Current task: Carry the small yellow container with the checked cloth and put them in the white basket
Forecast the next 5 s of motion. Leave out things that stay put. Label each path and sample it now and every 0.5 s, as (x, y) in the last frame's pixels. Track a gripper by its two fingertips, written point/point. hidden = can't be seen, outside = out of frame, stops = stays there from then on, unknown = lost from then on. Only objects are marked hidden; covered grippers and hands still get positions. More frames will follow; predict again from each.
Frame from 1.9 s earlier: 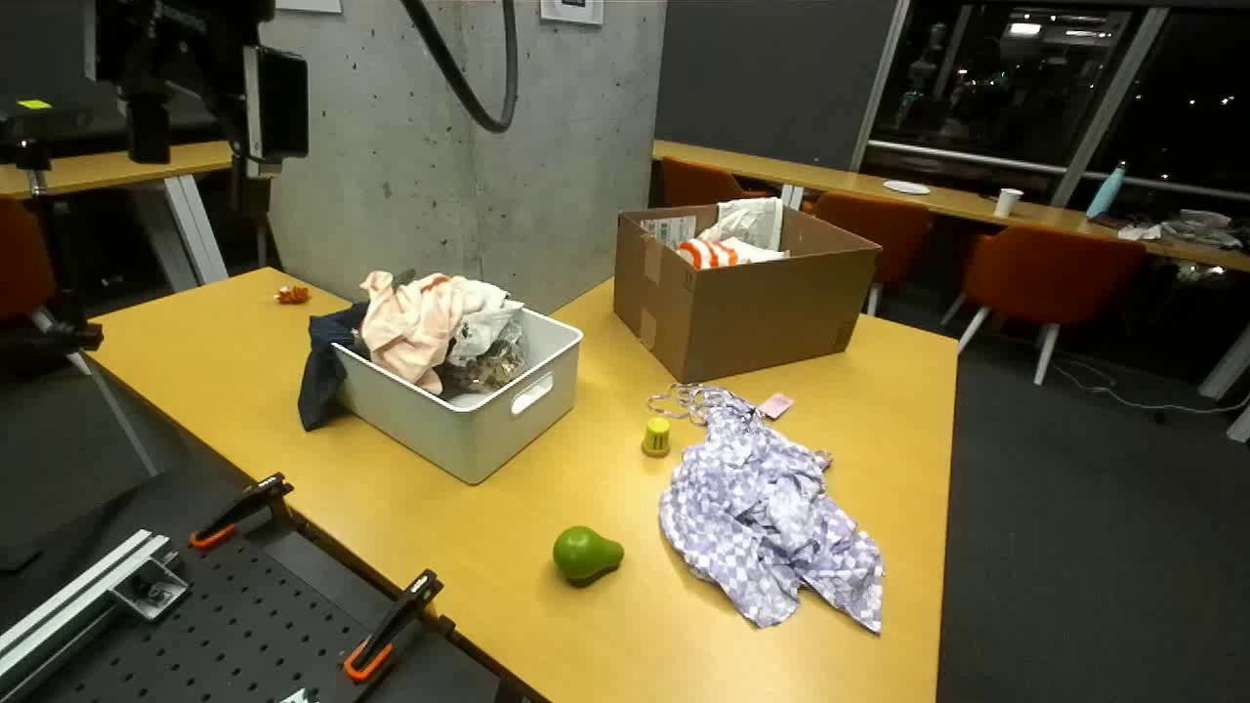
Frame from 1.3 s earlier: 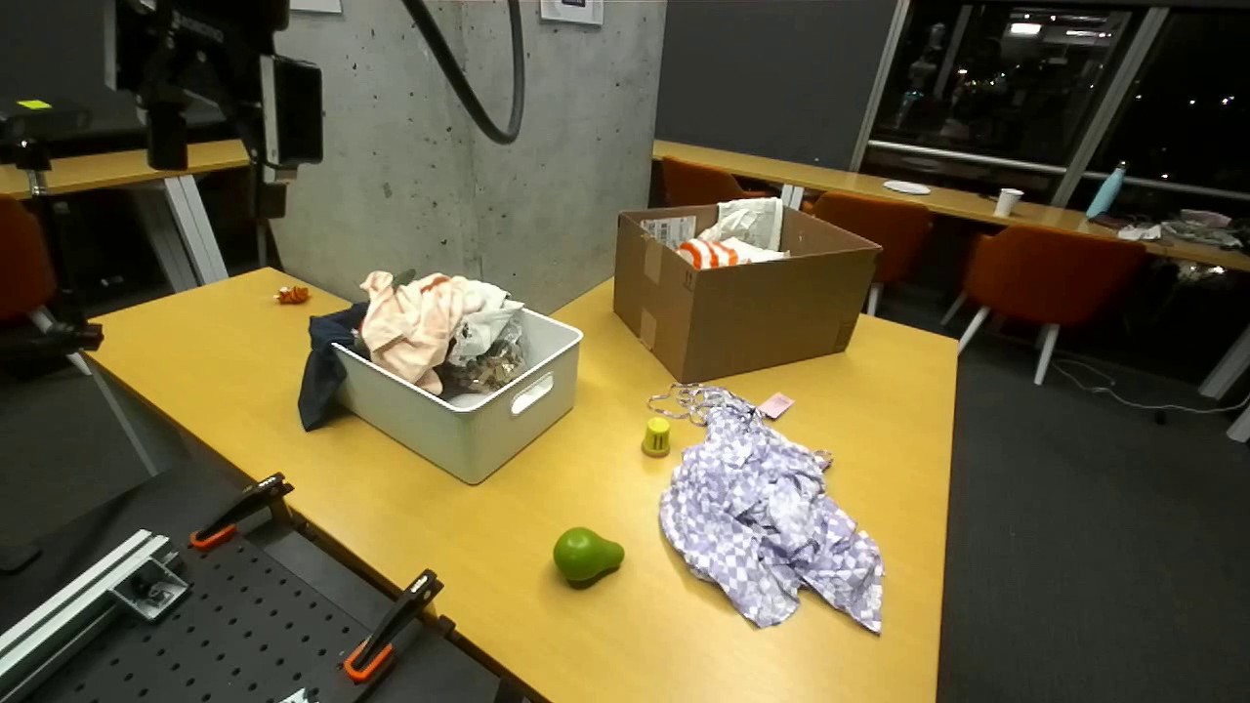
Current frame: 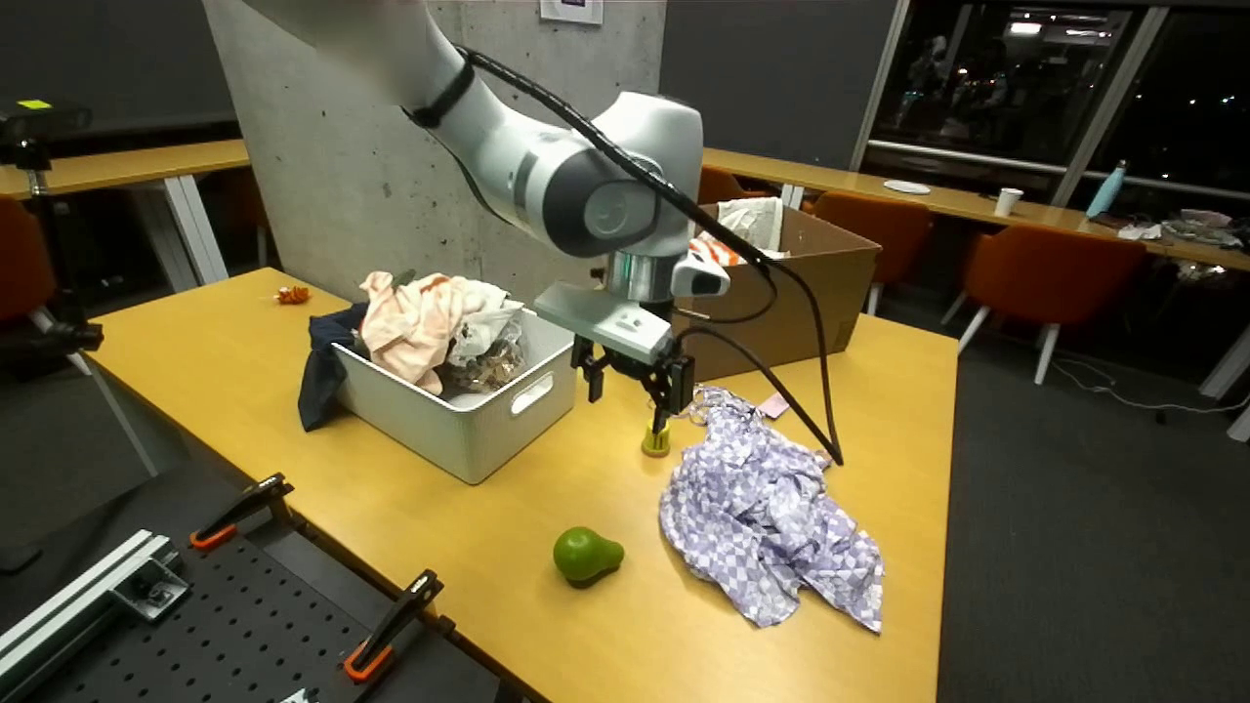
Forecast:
purple and white checked cloth: (766, 514) (766, 514) (766, 514) (768, 515) (775, 517) (786, 513) (779, 471) (711, 463) (696, 487) (691, 498) (691, 498)
gripper: (656, 429)/(597, 401) (699, 451)/(644, 429) (703, 494)/(654, 471) (710, 535)/(670, 512) (710, 530)/(697, 522) (752, 493)/(750, 492) (761, 383)/(759, 382) (673, 315)/(665, 312) (665, 307)/(627, 296) (699, 343)/(643, 323) (678, 383)/(624, 361)

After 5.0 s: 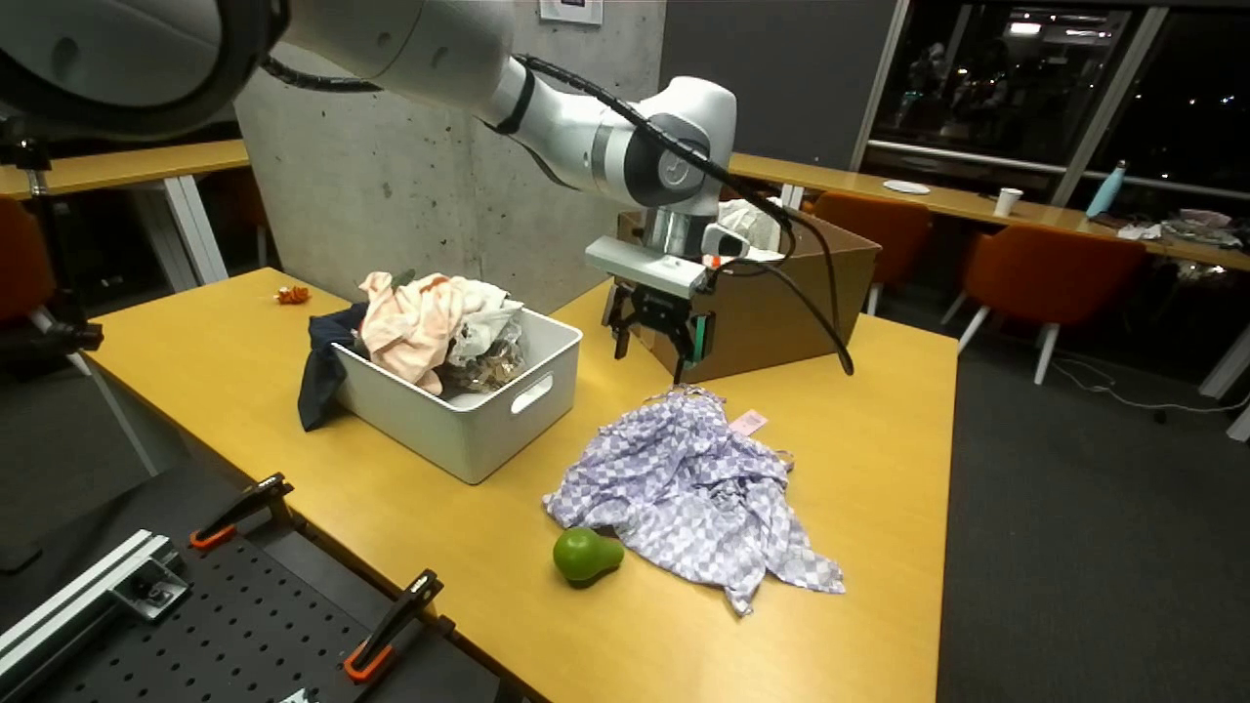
purple and white checked cloth: (691, 498) (691, 498) (691, 498) (691, 498) (691, 498) (691, 498) (691, 498) (693, 497) (702, 483) (699, 457) (688, 475)
gripper: (678, 383)/(624, 361) (685, 421)/(636, 400) (706, 419)/(659, 397) (703, 417)/(658, 395) (696, 417)/(654, 395) (684, 427)/(654, 411) (673, 422)/(668, 419) (684, 407)/(684, 406) (696, 343)/(696, 343) (681, 272)/(681, 272) (637, 269)/(630, 267)

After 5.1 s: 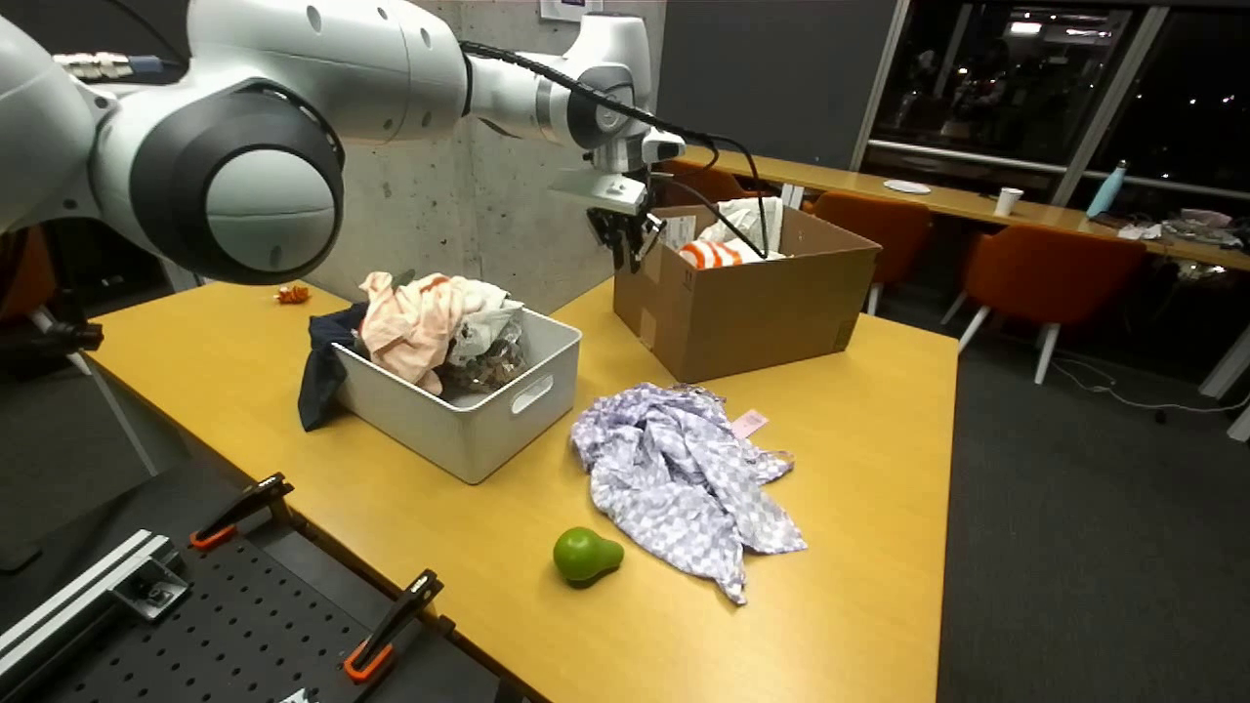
gripper: (636, 272)/(621, 268) (673, 304)/(632, 293) (670, 377)/(623, 359) (657, 435)/(611, 414) (670, 447)/(625, 425) (677, 443)/(633, 422) (676, 447)/(633, 426) (679, 444)/(636, 423) (677, 448)/(641, 430) (669, 451)/(656, 444) (690, 433)/(659, 418)

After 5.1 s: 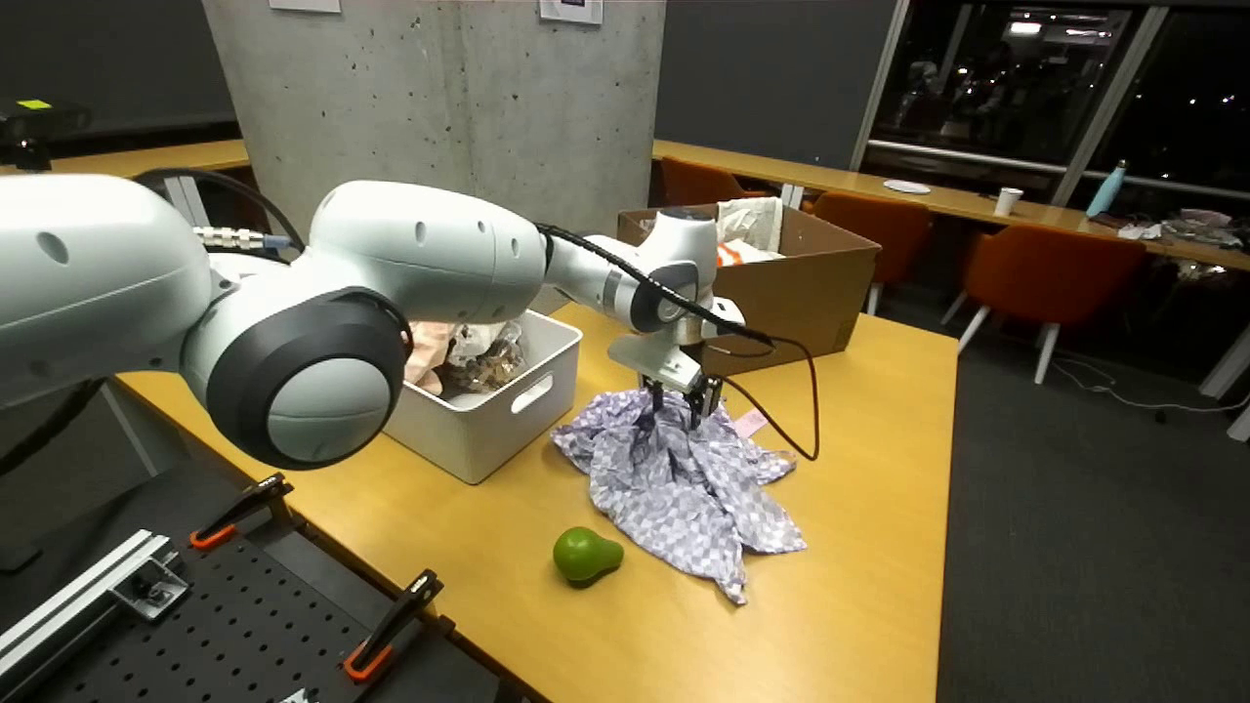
gripper: (694, 426)/(660, 410) (699, 412)/(655, 393) (699, 407)/(656, 390) (681, 410)/(640, 395) (698, 442)/(656, 426) (694, 440)/(653, 424) (700, 433)/(659, 420) (704, 430)/(663, 418) (699, 429)/(659, 417) (684, 436)/(664, 430) (685, 435)/(665, 428)

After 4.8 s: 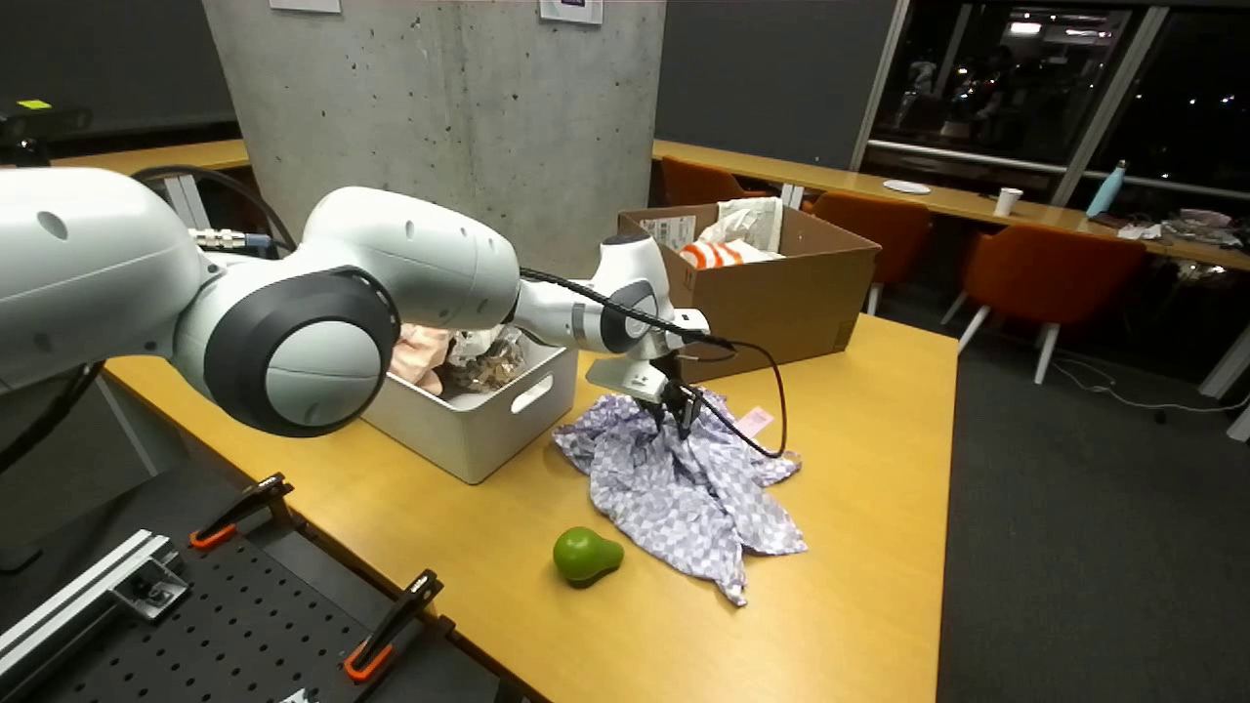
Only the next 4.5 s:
purple and white checked cloth: (680, 484) (687, 486) (700, 429) (713, 368) (684, 287) (578, 221) (479, 230) (455, 310) (467, 363) (480, 376)
gripper: (684, 435)/(664, 429) (696, 428)/(676, 422) (735, 382)/(711, 378) (752, 287)/(724, 286) (715, 162)/(686, 167) (586, 78)/(557, 87) (468, 93)/(439, 98) (477, 222)/(449, 224) (494, 351)/(466, 351) (518, 327)/(463, 330)

